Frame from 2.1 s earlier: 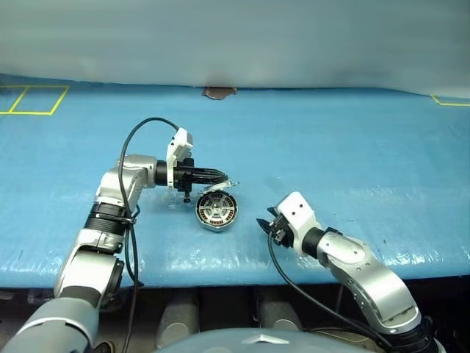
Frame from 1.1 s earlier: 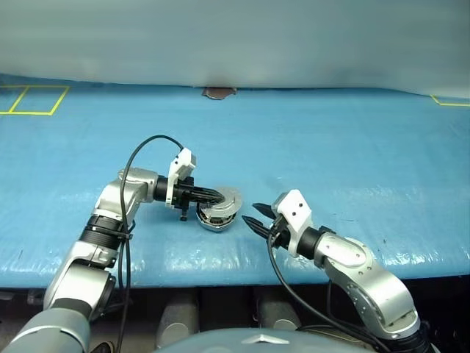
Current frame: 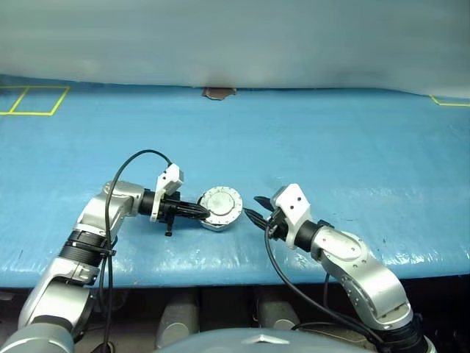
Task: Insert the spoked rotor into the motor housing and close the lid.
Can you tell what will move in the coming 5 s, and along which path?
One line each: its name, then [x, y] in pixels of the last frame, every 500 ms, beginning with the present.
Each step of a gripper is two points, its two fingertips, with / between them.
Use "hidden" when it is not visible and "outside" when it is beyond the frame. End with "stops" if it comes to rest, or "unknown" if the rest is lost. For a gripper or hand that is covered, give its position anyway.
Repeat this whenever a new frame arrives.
round silver lid: [221, 205] [220, 202] [217, 202] [217, 202] [216, 204] [215, 204] [216, 203] [215, 203] [213, 202] [213, 199] [212, 197]
round metal motor housing: [217, 211] [215, 209] [213, 207] [213, 207] [212, 207] [212, 207] [212, 207] [212, 207] [211, 206] [211, 204] [211, 201]
left gripper: [210, 213]/[208, 215] [205, 198]/[202, 199] [196, 190]/[195, 189] [189, 199]/[188, 198] stops
right gripper: [243, 208]/[253, 197] [232, 204]/[247, 190] [219, 200]/[238, 182] [210, 205]/[230, 186] [211, 201]/[225, 191] [210, 205]/[225, 191] [206, 209]/[226, 190] [207, 207]/[224, 190] [204, 206]/[222, 190] [204, 203]/[221, 189] [203, 200]/[219, 188]

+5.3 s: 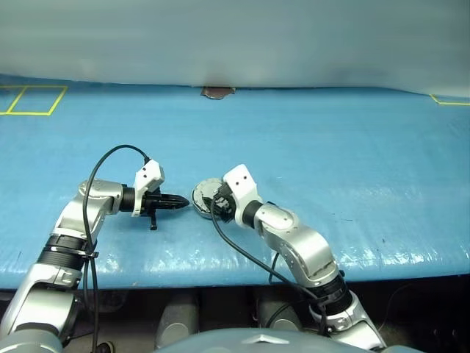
left gripper: [189, 203]/[188, 202] [189, 203]/[187, 203] [189, 204]/[187, 203] [189, 204]/[187, 203] [191, 198]/[189, 198] [192, 195]/[190, 196] [195, 197]/[192, 198] stops
right gripper: [203, 198]/[219, 188] [199, 197]/[214, 186] [196, 196]/[212, 187] [196, 199]/[210, 189] [195, 199]/[210, 190] [195, 200]/[209, 191] [193, 204]/[211, 193] [201, 197]/[222, 190] [250, 189]/[252, 196] [231, 191]/[236, 200] [221, 192]/[227, 204]

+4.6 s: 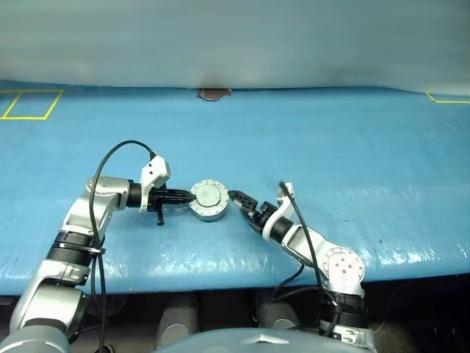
round silver lid: [209, 197] [207, 197] [207, 196] [207, 194] [219, 183] [227, 164] [216, 155] [211, 160] [207, 167] [203, 174] [201, 175]
round metal motor housing: [209, 201] [208, 201] [207, 200] [207, 197] [219, 187] [227, 168] [216, 159] [211, 164] [207, 170] [203, 176] [201, 178]
left gripper: [197, 197]/[195, 198] [195, 197]/[193, 198] [194, 196]/[192, 197] [193, 194]/[192, 195] [192, 185]/[190, 186] [190, 174]/[184, 174] [193, 175]/[184, 177] [197, 176]/[190, 185] [200, 173]/[194, 184] [205, 171]/[199, 185] [207, 170]/[201, 185]
right gripper: [228, 192]/[233, 201] [219, 192]/[225, 204] [218, 199]/[222, 210] [220, 196]/[225, 207] [233, 187]/[235, 198] [242, 170]/[241, 182] [233, 162]/[232, 174] [227, 166]/[228, 179] [223, 172]/[224, 184] [217, 178]/[220, 189] [216, 179]/[220, 190]

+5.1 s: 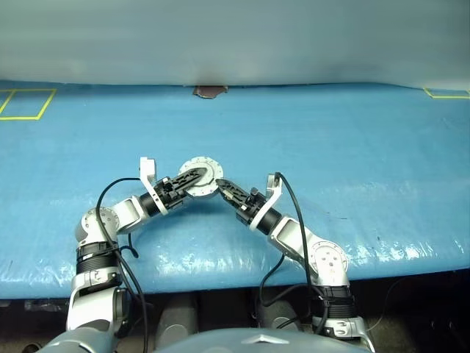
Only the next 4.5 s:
round silver lid: [201, 176] [201, 176] [182, 168] [160, 159] [138, 151] [130, 154] stops
round metal motor housing: [201, 178] [201, 178] [182, 171] [161, 163] [139, 155] [130, 157] stops
left gripper: [207, 170]/[201, 185] [207, 170]/[201, 185] [186, 161]/[182, 176] [160, 150]/[160, 165] [136, 141]/[137, 156] [126, 140]/[129, 158] [118, 134]/[121, 155] [137, 148]/[137, 160] [175, 176]/[168, 170] [212, 203]/[200, 180]
right gripper: [216, 179]/[220, 190] [216, 179]/[220, 190] [223, 176]/[227, 189] [232, 173]/[236, 186] [237, 172]/[241, 185] [237, 174]/[241, 186] [235, 175]/[239, 188] [239, 182]/[247, 188] [248, 192]/[263, 186] [257, 201]/[278, 185]

